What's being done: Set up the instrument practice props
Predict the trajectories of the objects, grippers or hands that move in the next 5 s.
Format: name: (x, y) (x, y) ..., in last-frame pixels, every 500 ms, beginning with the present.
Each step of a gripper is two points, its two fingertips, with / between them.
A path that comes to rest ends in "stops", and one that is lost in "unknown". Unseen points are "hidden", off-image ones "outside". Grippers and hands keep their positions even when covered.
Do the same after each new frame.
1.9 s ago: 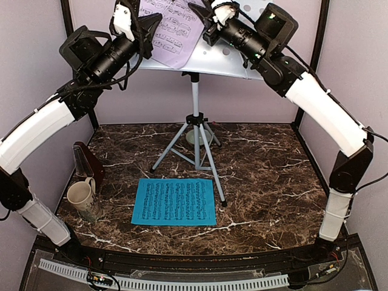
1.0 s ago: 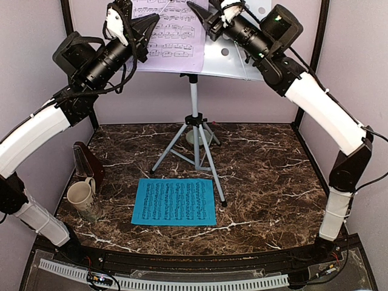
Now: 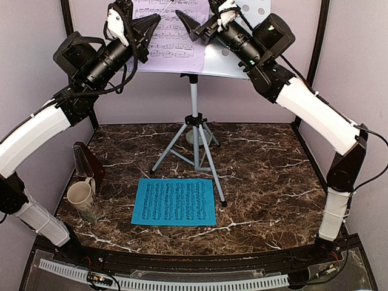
pink sheet music: (168, 32) (168, 32) (168, 32) (168, 32) (165, 31) (161, 30) (159, 29) stops
robot's left gripper: (158, 17)/(159, 17) (157, 17)/(158, 17) (157, 17)/(158, 17) (157, 17)/(158, 17) (158, 17)/(158, 17) (158, 17)/(158, 17) (154, 15)/(161, 19) (137, 10)/(153, 21) (113, 37)/(132, 49) (134, 138)/(149, 142) (134, 177)/(149, 173)
robot's right gripper: (178, 12)/outside (193, 11)/outside (200, 14)/(213, 6) (214, 27)/(217, 26) (201, 39)/(203, 38) (194, 38)/(196, 37) (191, 42)/(193, 41) (189, 45)/(196, 41) (180, 45)/(208, 25) (184, 108)/(206, 77) (180, 183)/(192, 160)

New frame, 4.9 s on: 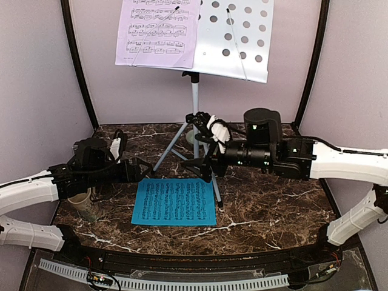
blue sheet music: (175, 202) (175, 202) (175, 202) (176, 201) (176, 199) (175, 198) (172, 196) (169, 196) (168, 196) (163, 189) (160, 188)
robot's left gripper: (136, 168)/(151, 166) (133, 190)/(148, 182) (127, 211)/(141, 201) (138, 210)/(149, 201) (142, 203)/(155, 192) (146, 198)/(156, 189) (145, 185)/(154, 176) (150, 178)/(158, 172) (154, 176)/(156, 174) (149, 167)/(149, 167) (147, 167)/(147, 167)
robot's right gripper: (182, 164)/(196, 138) (180, 200)/(192, 184) (183, 201)/(193, 190) (186, 206)/(191, 199) (180, 207)/(185, 200) (179, 208)/(184, 202) (178, 209)/(183, 202) (178, 209)/(182, 203) (179, 211)/(184, 204) (176, 192)/(187, 175) (180, 188)/(190, 171)

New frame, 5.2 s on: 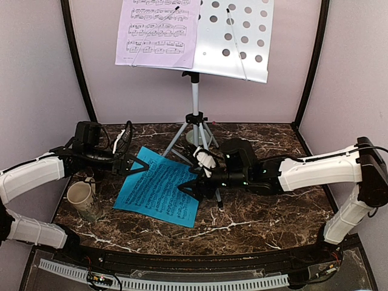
blue sheet music: (159, 188) (161, 190) (161, 198) (171, 197) (177, 173) (178, 127) (179, 93) (180, 35) (176, 22) stops
robot's left gripper: (147, 167)/(147, 167) (150, 173)/(150, 173) (156, 182)/(156, 182) (161, 182)/(161, 182) (136, 141)/(139, 162) (146, 127)/(145, 139) (147, 80)/(147, 80) (148, 6)/(148, 6) outside stops
robot's right gripper: (179, 187)/(190, 170) (179, 187)/(189, 169) (181, 190)/(186, 167) (171, 186)/(171, 182) (182, 154)/(182, 153) (207, 108)/(208, 107) (218, 69)/(218, 68) (232, 13)/(248, 11) (229, 16)/(245, 15) (225, 30)/(233, 29) (229, 30)/(230, 29)

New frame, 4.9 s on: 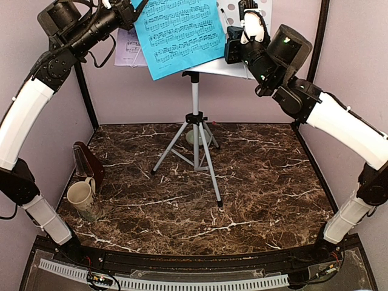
blue sheet music: (176, 23) (181, 21) (199, 25) (195, 18) (202, 23) (203, 28) (206, 29) (206, 35) stops
robot's left gripper: outside outside outside outside outside outside outside/(182, 0) outside/(191, 0) outside/(191, 0) outside outside/(150, 3)
robot's right gripper: (229, 29)/(231, 29) (228, 29)/(229, 29) (224, 30)/(225, 30) (223, 31)/(224, 31) (223, 31)/(224, 31) (223, 31)/(223, 31) (222, 31)/(223, 31) (221, 32)/(222, 31) (217, 31)/(229, 27) (216, 36)/(230, 30) (238, 23)/(256, 21)

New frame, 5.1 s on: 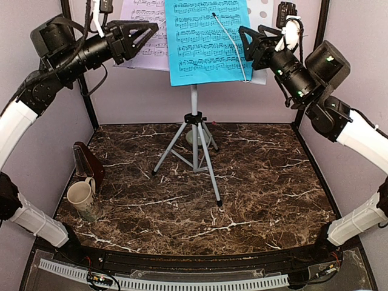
robot's left gripper: (149, 23)/(157, 26) (159, 54)/(169, 54) (164, 56)/(173, 54) (168, 54)/(175, 52) (161, 54)/(169, 51) (168, 54)/(176, 50) (178, 48)/(178, 48) (173, 51)/(179, 49) (164, 52)/(174, 48) (172, 53)/(180, 49) (176, 51)/(176, 51)
robot's right gripper: (240, 28)/(259, 27) (252, 42)/(268, 44) (257, 45)/(268, 48) (253, 46)/(261, 49) (249, 48)/(257, 51) (247, 49)/(253, 51) (247, 49)/(253, 51) (252, 46)/(257, 48) stops

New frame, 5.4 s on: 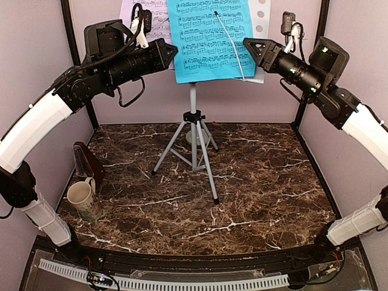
blue sheet music: (212, 35) (213, 35) (214, 35) (216, 35) (220, 35) (224, 34) (225, 33) stops
robot's left gripper: (176, 50)/(176, 50) (177, 48)/(178, 48) (178, 47)/(178, 47) (178, 46)/(178, 46) (182, 45)/(182, 45) (184, 40)/(184, 40) (188, 41)/(188, 41) (190, 44)/(190, 44) (183, 43)/(193, 44) (165, 38)/(186, 45) (151, 77)/(172, 92)
robot's right gripper: (244, 40)/(250, 42) (234, 34)/(241, 36) (226, 35)/(232, 37) (227, 36)/(228, 36) (227, 35)/(228, 36) (227, 35)/(228, 35) (227, 35)/(228, 35) (225, 35)/(230, 36) (223, 34)/(235, 36) (228, 32)/(245, 31) (239, 68)/(255, 58)

